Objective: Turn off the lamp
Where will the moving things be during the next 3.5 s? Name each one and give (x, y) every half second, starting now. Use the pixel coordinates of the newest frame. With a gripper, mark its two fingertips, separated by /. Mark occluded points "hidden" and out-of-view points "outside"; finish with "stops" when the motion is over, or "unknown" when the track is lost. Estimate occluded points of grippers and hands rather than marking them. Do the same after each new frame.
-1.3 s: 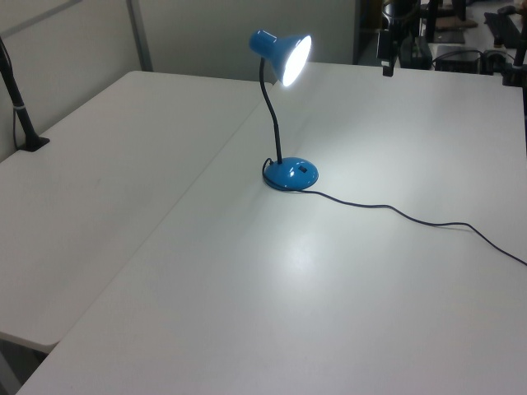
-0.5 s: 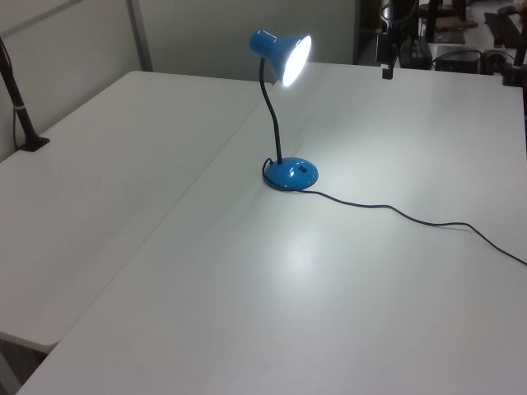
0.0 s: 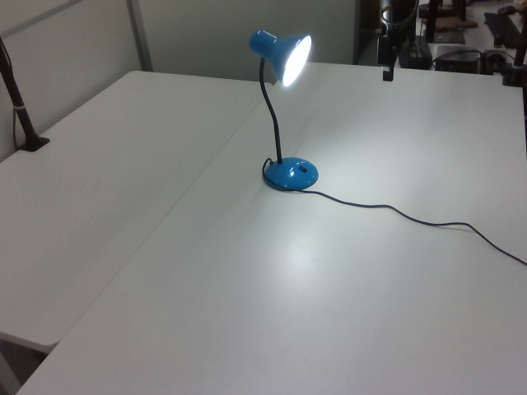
black robot gripper: (387, 80)/(389, 78) (392, 83)/(393, 81) (353, 119)/(354, 117) (322, 152)/(324, 150) (305, 168)/(306, 166) (303, 171)/(304, 170) (313, 176)/(315, 174) (361, 122)/(363, 120)

